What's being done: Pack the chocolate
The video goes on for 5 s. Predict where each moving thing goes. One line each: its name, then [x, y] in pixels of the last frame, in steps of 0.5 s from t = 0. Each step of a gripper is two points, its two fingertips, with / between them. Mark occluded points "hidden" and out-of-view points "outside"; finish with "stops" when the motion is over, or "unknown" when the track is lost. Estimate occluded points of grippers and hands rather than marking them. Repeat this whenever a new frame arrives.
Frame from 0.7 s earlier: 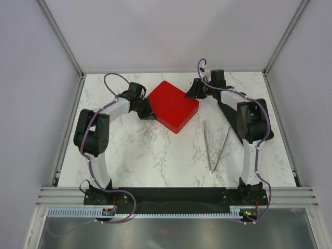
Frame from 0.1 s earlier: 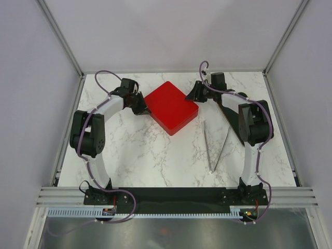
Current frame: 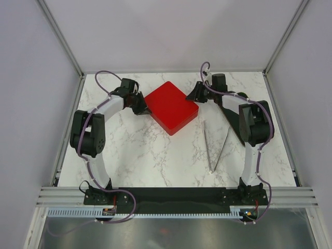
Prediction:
red box lid: [171, 107] [170, 106] [176, 105] stops
robot's left gripper: [151, 113]/[151, 113] [153, 116]/[153, 116] [166, 118]/[166, 118] [158, 88]/[158, 88] [155, 98]/[155, 98] [154, 112]/[154, 112] [157, 92]/[157, 92] [158, 100]/[158, 100] [157, 102]/[157, 102] [153, 100]/[154, 99] [134, 108]/[147, 109]
robot's right gripper: [186, 100]/[189, 100] [188, 101]/[189, 101] [193, 88]/[198, 90] [188, 99]/[188, 99] [183, 106]/[183, 106] [189, 94]/[189, 94] [171, 82]/[171, 82] [171, 91]/[171, 91] [174, 116]/[174, 116] [180, 111]/[182, 112] [196, 108]/[210, 107]

